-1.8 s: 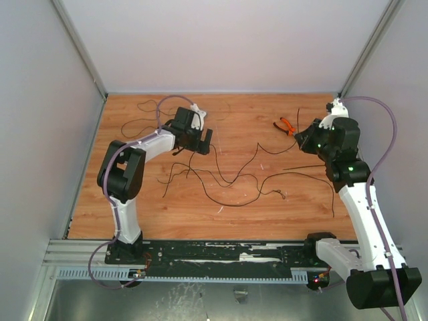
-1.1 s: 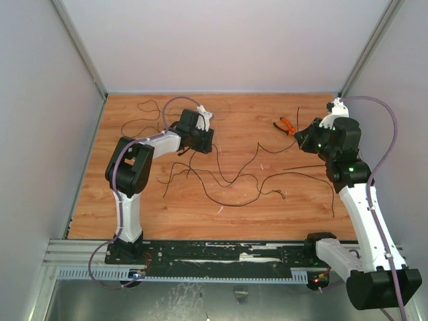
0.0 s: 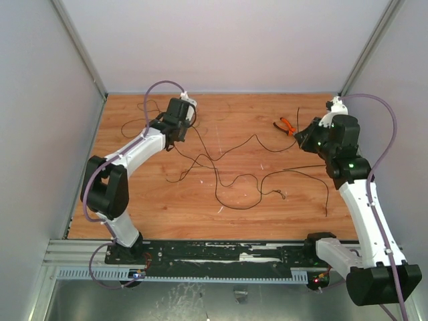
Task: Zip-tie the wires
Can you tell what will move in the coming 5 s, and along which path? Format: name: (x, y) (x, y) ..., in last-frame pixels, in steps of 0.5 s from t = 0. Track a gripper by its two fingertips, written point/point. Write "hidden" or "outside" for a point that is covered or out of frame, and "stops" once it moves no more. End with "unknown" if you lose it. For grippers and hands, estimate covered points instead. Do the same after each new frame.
black wire: (231, 141) (229, 148) (246, 142) (252, 153) (255, 164) (249, 174) (245, 178) (242, 179) (243, 175) stops
left gripper: (183, 141)/(181, 141) (187, 143)/(185, 143) (202, 149)/(200, 150) (196, 163)/(194, 163) (192, 175)/(190, 175) (194, 181)/(192, 181) (193, 185)/(191, 185) (190, 187)/(188, 187) (187, 188)/(184, 187) (189, 189)/(182, 184) (187, 188)/(176, 178)
right gripper: (294, 135)/(296, 137) (291, 142)/(292, 144) (315, 148)/(316, 150) (329, 162)/(330, 164) (340, 174)/(341, 176) (336, 178)/(338, 180) (334, 179)/(335, 181) (332, 180)/(333, 182) (332, 174)/(334, 181) (332, 162)/(338, 173) (324, 149)/(335, 161)

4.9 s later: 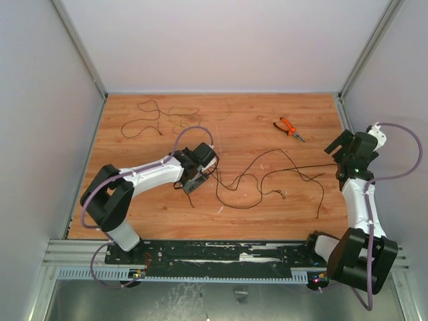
thin brown wire: (153, 118) (153, 118) (153, 118) (153, 118) (153, 117) (161, 102) (169, 98) (172, 94) (168, 85) (164, 82) (161, 80)
left gripper: (189, 194)/(178, 183) (182, 164)/(169, 158) (171, 140)/(157, 139) (163, 129)/(151, 130) (160, 120)/(155, 120) (159, 74)/(158, 75) (173, 47)/(173, 49) (173, 27)/(173, 29) (160, 9)/(160, 12) (152, 1)/(153, 4) (144, 0)/(145, 2)
right gripper: (325, 150)/(336, 162) (321, 145)/(332, 156) (318, 142)/(330, 153) (317, 142)/(329, 153) (314, 141)/(326, 151) (285, 126)/(294, 140) (221, 117)/(233, 134) (191, 108)/(202, 124) (174, 116)/(184, 129) (157, 134)/(168, 144) (159, 140)/(168, 148)

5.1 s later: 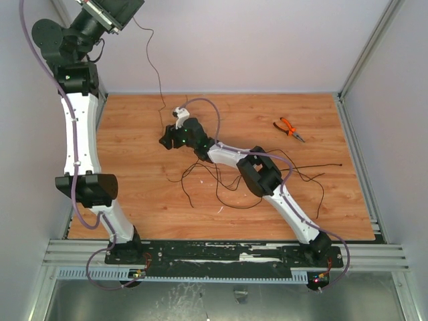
thin brown wire: (160, 80) (143, 72) (154, 62) (170, 75) (217, 111) (257, 140) (251, 155) (249, 166) (250, 173) (252, 177) (252, 177)
left gripper: (143, 0)/(144, 2) (108, 0)/(109, 2) (104, 8)/(105, 10) (106, 40)/(106, 42) (123, 68)/(123, 70) (152, 108)/(152, 110) (157, 140)/(157, 141) (160, 163)/(159, 165) (152, 167)/(161, 172) (136, 145)/(160, 153) (135, 115)/(160, 125)
right gripper: (159, 140)/(168, 148) (154, 116)/(156, 118) (168, 51)/(169, 53) (215, 56)/(216, 59) (278, 101)/(279, 103) (320, 125)/(322, 127) (304, 146)/(306, 147) (293, 161)/(296, 161) (287, 165)/(296, 164) (280, 157)/(297, 155) (264, 138)/(278, 141)

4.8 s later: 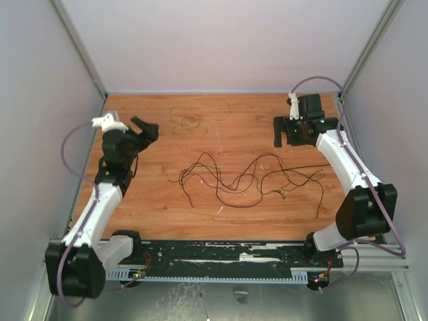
thin yellow wire: (195, 121) (195, 121) (195, 121) (195, 121) (195, 121) (199, 111) (214, 99) (225, 97) (228, 98) stops
left gripper: (133, 118)/(158, 126) (139, 110)/(165, 121) (144, 103)/(171, 117) (142, 102)/(171, 115) (142, 101)/(171, 114) (139, 99)/(169, 112) (152, 101)/(179, 116) (184, 108)/(202, 127) (207, 117)/(217, 138) (215, 121)/(222, 142) (222, 119)/(229, 138)
right gripper: (278, 146)/(294, 145) (239, 122)/(249, 132) (206, 101)/(209, 123) (205, 108)/(208, 128) (207, 114)/(208, 125) (212, 80)/(214, 84) (218, 46)/(220, 48) (227, 42)/(228, 45) (234, 43)/(235, 46) stops

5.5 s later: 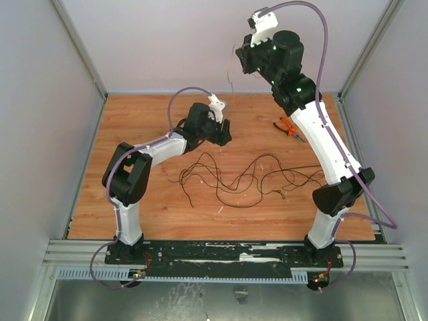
thin yellow wire: (231, 100) (231, 100) (237, 102) (247, 110) (248, 114) (247, 115) (247, 116) (249, 118) (248, 112) (246, 104) (252, 123)
left gripper: (227, 120)/(231, 139) (227, 121)/(230, 140) (207, 105)/(218, 122) (203, 95)/(212, 116) (223, 105)/(225, 128) (231, 115)/(229, 138) (235, 123)/(229, 146) (229, 132)/(226, 143) (207, 120)/(206, 122) (157, 83)/(157, 85) (124, 109)/(123, 111)
right gripper: (235, 50)/(237, 53) (237, 49)/(238, 52) (254, 41)/(255, 44) (270, 53)/(271, 56) (270, 62)/(271, 64) (268, 65)/(269, 67) (267, 66)/(268, 69) (274, 67)/(275, 70) (298, 76)/(298, 79) (350, 103)/(352, 106) (368, 145)/(369, 147)

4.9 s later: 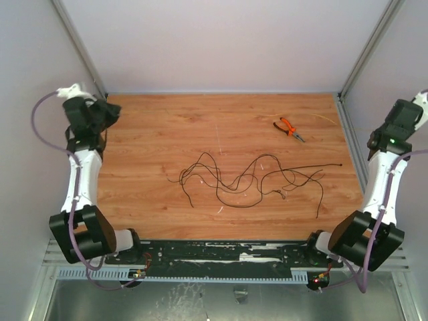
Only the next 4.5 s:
thin yellow wire: (251, 120) (257, 141) (260, 158) (258, 168) (253, 170) stops
left gripper: (121, 107)/(120, 109) (139, 122)/(139, 124) (154, 140)/(153, 142) (159, 163)/(158, 165) (132, 150)/(158, 160) (135, 138)/(163, 149) (138, 125)/(167, 138) (141, 114)/(171, 128) (147, 120)/(175, 134) (154, 126)/(180, 141)
right gripper: (368, 144)/(369, 146) (369, 152)/(370, 154) (368, 157)/(370, 160) (364, 158)/(365, 162) (357, 145)/(366, 162) (341, 149)/(352, 164) (326, 153)/(337, 166) (312, 156)/(324, 166) (318, 153)/(331, 164) (325, 150)/(339, 162)

